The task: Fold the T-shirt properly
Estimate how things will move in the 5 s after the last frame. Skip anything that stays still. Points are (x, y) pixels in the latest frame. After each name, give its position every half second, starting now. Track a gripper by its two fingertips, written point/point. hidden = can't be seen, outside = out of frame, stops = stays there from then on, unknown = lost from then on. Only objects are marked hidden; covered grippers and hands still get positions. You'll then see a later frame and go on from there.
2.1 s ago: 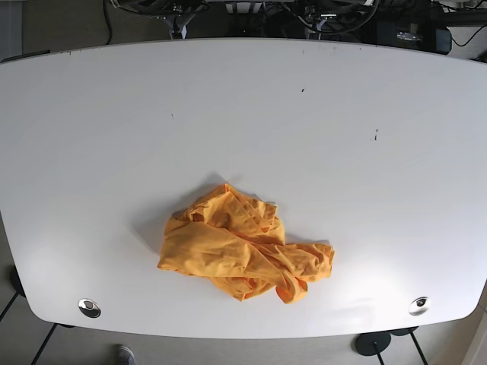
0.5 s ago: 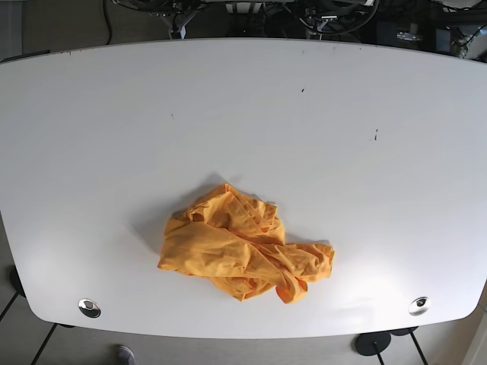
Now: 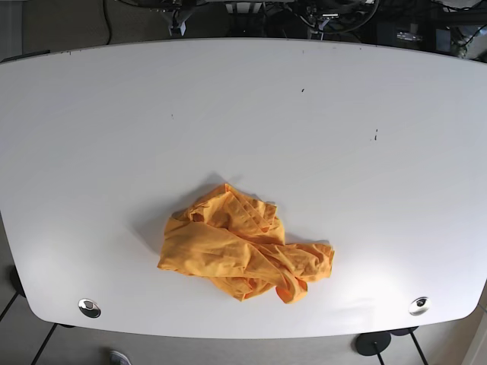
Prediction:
orange T-shirt: (240, 246) (240, 246) (240, 246) (240, 246) (240, 246) (240, 246) (240, 246) (240, 246) (242, 245) (272, 219) (312, 173)
robot's left gripper: (309, 11)/(306, 11) (311, 16)/(308, 16) (322, 7)/(319, 7) outside outside (383, 58)/(359, 57) (367, 163)/(339, 161) (289, 220)/(265, 208) (273, 231)/(251, 221) (297, 207)/(296, 206) (339, 158)/(338, 157)
robot's right gripper: (189, 7)/(186, 7) (190, 22)/(184, 22) (198, 9)/(173, 9) outside outside (164, 72)/(130, 79) (163, 206)/(127, 212) (165, 214)/(129, 219) (166, 212)/(130, 217) (172, 218)/(136, 224) (264, 221)/(233, 235)

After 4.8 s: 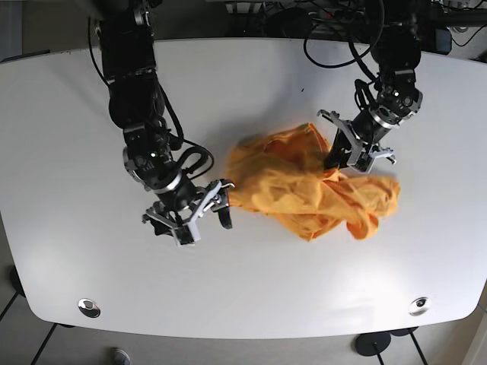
orange T-shirt: (308, 182) (318, 158) (315, 152) (304, 163) (298, 180) (309, 173) (310, 172) (269, 169) (251, 154) stops
robot's left gripper: (333, 175)/(332, 174) (333, 148)/(331, 147) (318, 148)/(317, 147) (319, 166)/(317, 165) (326, 180)/(325, 179) (363, 164)/(347, 157) (373, 158)/(358, 152) (374, 160)/(359, 154) (378, 164)/(362, 159) (381, 162)/(366, 156) (380, 160)/(365, 154)
robot's right gripper: (221, 225)/(187, 236) (303, 209)/(276, 225) (294, 195)/(269, 208) (273, 201)/(271, 202) (213, 218)/(210, 220) (313, 187)/(281, 213) (304, 190)/(300, 192) (205, 196)/(201, 197) (222, 152)/(179, 163) (309, 166)/(283, 191) (302, 210)/(275, 230)

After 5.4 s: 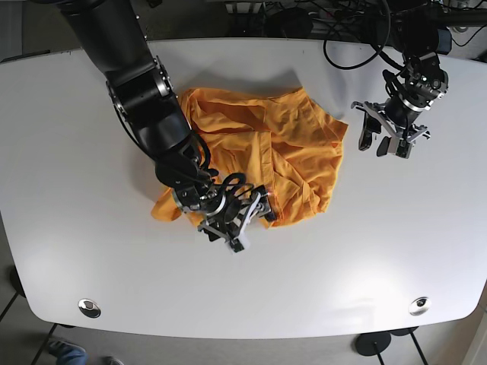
orange T-shirt: (248, 154) (251, 189) (255, 225) (249, 270) (244, 305) (245, 304) (246, 304) (246, 304) (241, 306) (226, 311) (230, 304)
robot's left gripper: (380, 160)/(365, 154) (380, 160)/(365, 154) (377, 166)/(362, 160) (376, 166)/(361, 161) (360, 183)/(345, 177) (280, 202)/(260, 186) (250, 233)/(227, 222) (265, 234)/(241, 225) (267, 243)/(244, 236) (225, 233)/(219, 230) (272, 246)/(272, 246)
robot's right gripper: (271, 222)/(241, 235) (276, 207)/(273, 209) (263, 298)/(259, 301) outside outside outside outside outside outside outside outside

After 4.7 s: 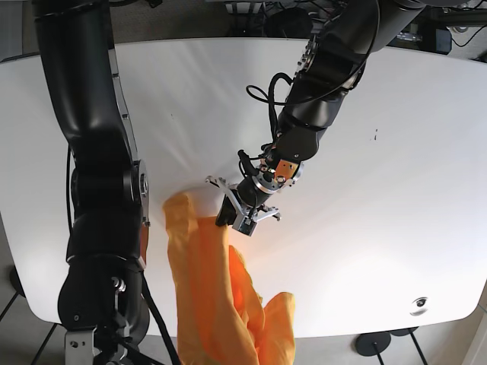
orange T-shirt: (222, 312) (234, 300) (268, 282) (283, 225) (288, 158) (302, 148) stops
robot's left gripper: (224, 232)/(224, 231) (312, 257)/(311, 256) (423, 340)/(422, 340) (419, 208)/(418, 207) (436, 141)/(435, 141) (451, 124)/(438, 122) (457, 159)/(443, 158) (473, 188)/(460, 189) (446, 211)/(427, 213) (425, 212)/(403, 216) (446, 217)/(424, 221)
robot's right gripper: outside outside outside (155, 213)/(152, 213) (167, 135)/(163, 134) (167, 163)/(133, 160) (180, 170)/(155, 169) (197, 169)/(187, 169) (195, 168)/(193, 169) stops

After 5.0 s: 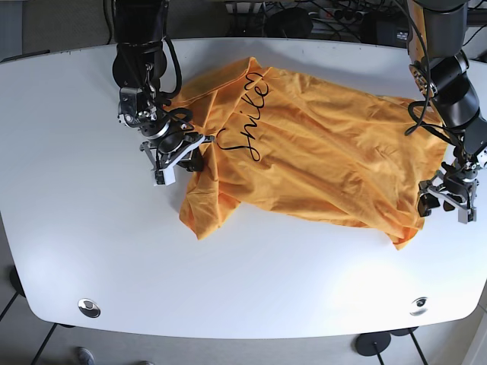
orange T-shirt: (304, 148) (304, 148) (302, 143) (285, 200) (269, 314) (277, 229) (282, 189) (286, 173) (287, 170) (288, 167) (292, 161)
robot's left gripper: (446, 217)/(424, 221) (408, 212)/(388, 216) (415, 208)/(413, 207) (435, 280)/(433, 280) outside (439, 220)/(437, 220) (432, 150)/(430, 150) outside/(459, 111) (456, 129)/(427, 128) (447, 121)/(420, 120) (442, 122)/(436, 121)
robot's right gripper: (196, 169)/(194, 169) (196, 168)/(194, 168) (189, 165)/(187, 165) (142, 270)/(139, 270) outside (124, 210)/(122, 211) (136, 114)/(134, 115) (137, 108)/(135, 109) (144, 107)/(142, 108) (145, 112)/(116, 120) (141, 113)/(140, 113)

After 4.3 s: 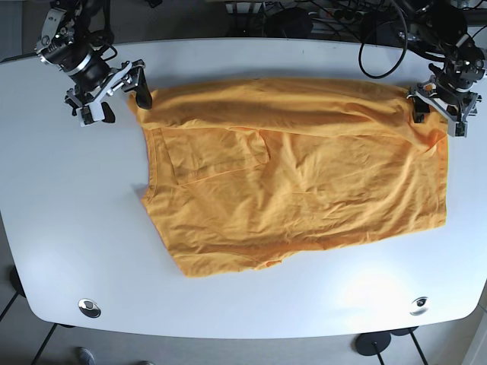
orange T-shirt: (287, 170) (291, 164) (294, 158) (298, 152) (302, 148) (304, 144) (299, 143) (278, 138) (270, 136) stops
robot's left gripper: (448, 127)/(421, 126) (446, 122)/(429, 122) (459, 111)/(458, 111) outside/(473, 96) outside/(468, 106) (460, 122)/(437, 121) (459, 124)/(436, 123) (466, 135)/(442, 133) (447, 165)/(422, 161) (448, 178)/(423, 175) (450, 203)/(429, 208)
robot's right gripper: (146, 110)/(114, 121) (148, 111)/(142, 113) (130, 111)/(129, 112) (133, 83)/(131, 83) (138, 84)/(119, 91) (196, 102)/(178, 114) (198, 97)/(182, 106) (147, 95)/(129, 102) (144, 173)/(126, 179) (149, 221)/(133, 220) (156, 214)/(154, 214)

